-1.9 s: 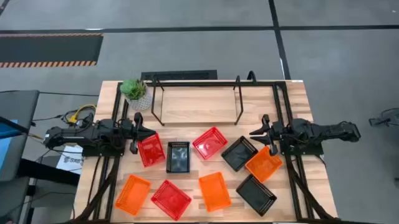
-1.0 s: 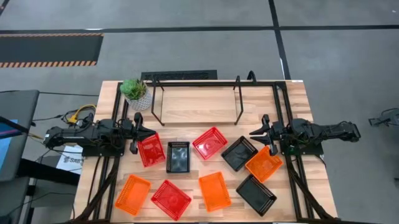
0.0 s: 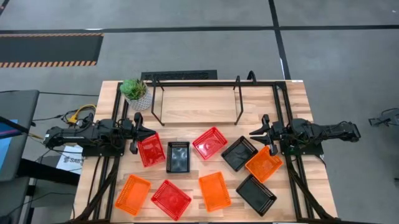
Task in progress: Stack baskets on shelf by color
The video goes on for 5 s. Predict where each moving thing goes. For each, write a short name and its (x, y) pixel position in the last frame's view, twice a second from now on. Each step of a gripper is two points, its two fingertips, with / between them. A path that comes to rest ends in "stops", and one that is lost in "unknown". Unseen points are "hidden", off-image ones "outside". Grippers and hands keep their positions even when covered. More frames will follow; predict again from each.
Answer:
robot's left gripper: (157, 133)/(157, 133) (157, 133)/(157, 133) (156, 133)/(156, 133) (157, 133)/(157, 133) (157, 133)/(157, 133) (157, 133)/(157, 133) (156, 127)/(156, 127) (156, 128)/(156, 128) (153, 114)/(153, 114) (151, 110)/(151, 110) (151, 111)/(151, 111)

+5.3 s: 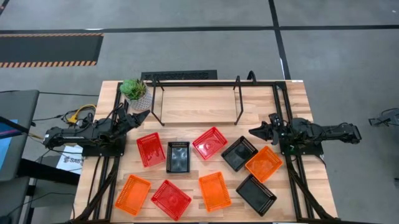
red plastic basket: (209, 142) (209, 142) (209, 142) (209, 142) (209, 142) (209, 142) (209, 142) (210, 142) (213, 143) (217, 135) (222, 119)
robot's left gripper: (151, 111)/(151, 111) (152, 112)/(152, 112) (142, 103)/(140, 103) (142, 97)/(136, 99) (179, 113)/(182, 118) (199, 122)/(205, 128) (200, 133)/(206, 138) (201, 135)/(204, 138) (204, 136)/(205, 136) (211, 134)/(211, 134) (210, 106)/(210, 106)
robot's right gripper: (251, 132)/(250, 131) (251, 132)/(250, 131) (265, 122)/(262, 121) (271, 110)/(268, 107) (261, 119)/(262, 116) (262, 125)/(265, 122) stops

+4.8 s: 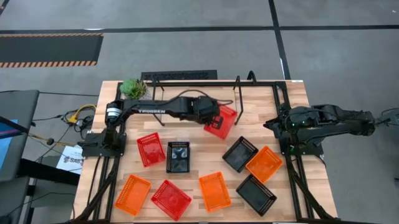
red plastic basket: (221, 122) (223, 115) (226, 108) (227, 103) stops
robot's left gripper: (210, 115)/(210, 115) (215, 94)/(215, 94) (219, 104)/(219, 104) (216, 105)/(216, 105) (218, 102)/(218, 102) (214, 101)/(214, 101) (215, 100)/(217, 100) (214, 102)/(219, 103) (190, 110)/(197, 114) (159, 144)/(167, 146) (140, 151)/(148, 150)

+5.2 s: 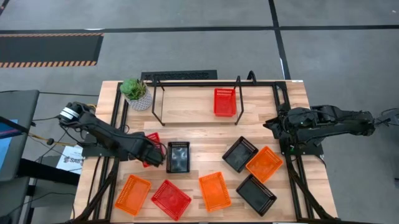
red plastic basket: (151, 149) (151, 149) (153, 148) (154, 147) (165, 139) (188, 119) (211, 99) (222, 92) (224, 93) (225, 99) (227, 100)
robot's left gripper: (140, 154)/(148, 153) (140, 156)/(147, 155) (143, 154)/(144, 154) (144, 154)/(144, 154) (157, 136)/(157, 136) (184, 102)/(184, 102) (205, 93)/(205, 93) (218, 93)/(218, 93) (216, 92)/(216, 92) (216, 98)/(216, 98) (219, 98)/(219, 98)

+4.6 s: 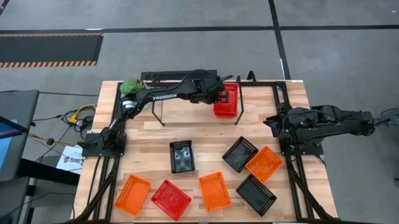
robot's left gripper: (217, 98)/(217, 98) (218, 99)/(218, 99) (217, 98)/(219, 98) (216, 95)/(220, 96) (221, 78)/(221, 78) (223, 83)/(223, 83) (223, 84)/(223, 84) (227, 109)/(227, 109) (222, 106)/(222, 106) (219, 107)/(219, 107) (215, 107)/(215, 107)

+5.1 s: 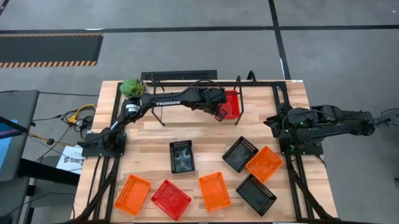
robot's left gripper: (214, 107)/(214, 107) (214, 104)/(216, 104) (213, 102)/(221, 103) (211, 103)/(218, 104) (211, 102)/(217, 103) (210, 100)/(216, 101) (208, 99)/(214, 100) (175, 136)/(179, 142) (173, 168)/(174, 176) (179, 182)/(177, 190) (180, 186)/(177, 193)

